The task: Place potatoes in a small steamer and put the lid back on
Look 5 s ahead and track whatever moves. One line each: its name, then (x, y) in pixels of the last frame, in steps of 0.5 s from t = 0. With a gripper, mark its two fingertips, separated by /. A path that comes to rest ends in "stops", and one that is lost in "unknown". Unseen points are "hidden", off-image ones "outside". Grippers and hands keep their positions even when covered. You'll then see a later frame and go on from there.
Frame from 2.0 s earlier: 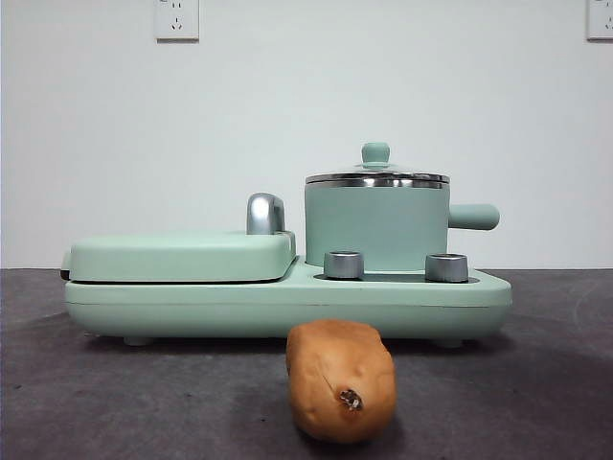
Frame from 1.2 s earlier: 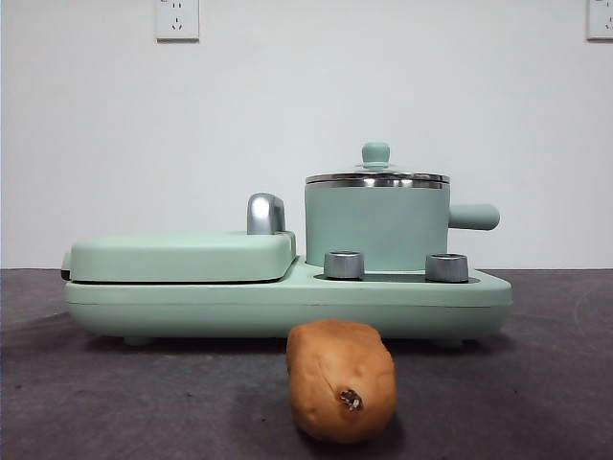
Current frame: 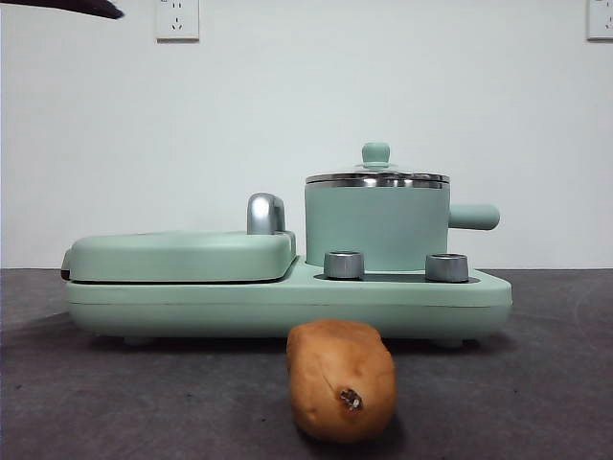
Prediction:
glass lid with green knob: (377, 167) (377, 167) (377, 167) (377, 167) (377, 167) (377, 167) (377, 165) (371, 149) (335, 103) (275, 94) (216, 103)
left gripper: (124, 15)/(156, 0) (212, 32)/(257, 1) (296, 88)/(346, 61) (349, 143)/(401, 124) (361, 164)/(408, 153) (363, 163)/(393, 158) (363, 160)/(392, 156) (356, 141)/(386, 137) (321, 88)/(351, 85) (262, 76)/(291, 75) (204, 86)/(233, 87)
right gripper: outside outside outside outside outside outside outside outside outside (404, 92)/(497, 156) (287, 249)/(410, 283)

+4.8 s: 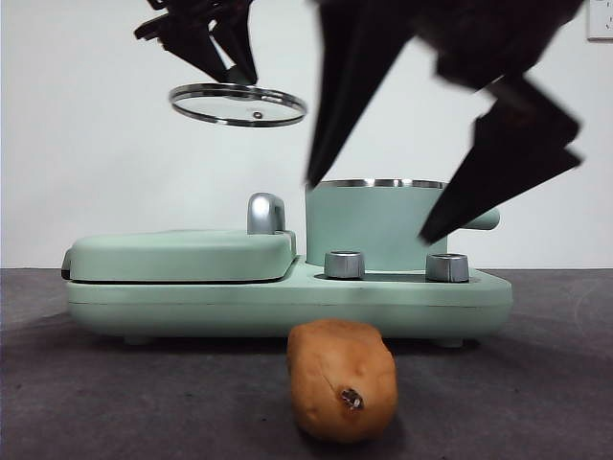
glass lid with green knob: (238, 100) (179, 107) (166, 110) (164, 110) (165, 110) (199, 108) (273, 94) (359, 122) (381, 160) (370, 161) (374, 161)
orange-brown potato: (341, 380) (340, 377) (312, 206) (366, 150) hidden hidden hidden hidden hidden hidden hidden
left gripper: (226, 82)/(255, 83) (168, 92)/(197, 94) (156, 94)/(184, 96) (154, 94)/(182, 96) (155, 94)/(183, 96) (189, 92)/(218, 93) (260, 77)/(290, 76) (344, 108)/(375, 104) (367, 149)/(397, 146) (355, 155)/(384, 151) (359, 156)/(388, 152)
right gripper: (309, 188)/(423, 241) (251, 347)/(386, 351) (264, 205)/(349, 196) (340, 152)/(392, 145) (360, 194)/(396, 192) (387, 116)/(440, 121) outside outside outside outside outside

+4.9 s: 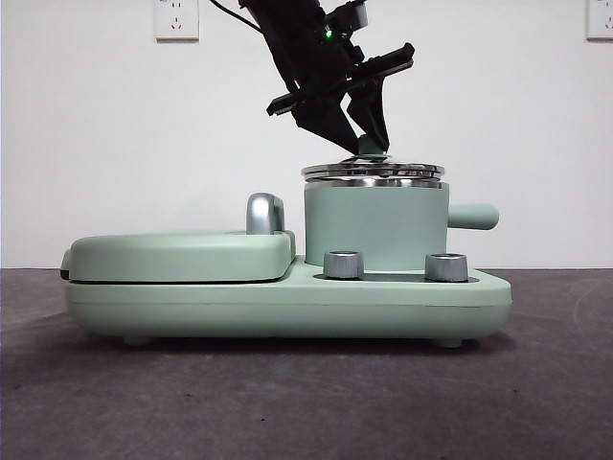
left gripper: (358, 155)/(387, 151) (362, 158)/(390, 154) (363, 161)/(392, 157) (355, 162)/(397, 155) (345, 161)/(406, 149) outside outside outside outside outside outside

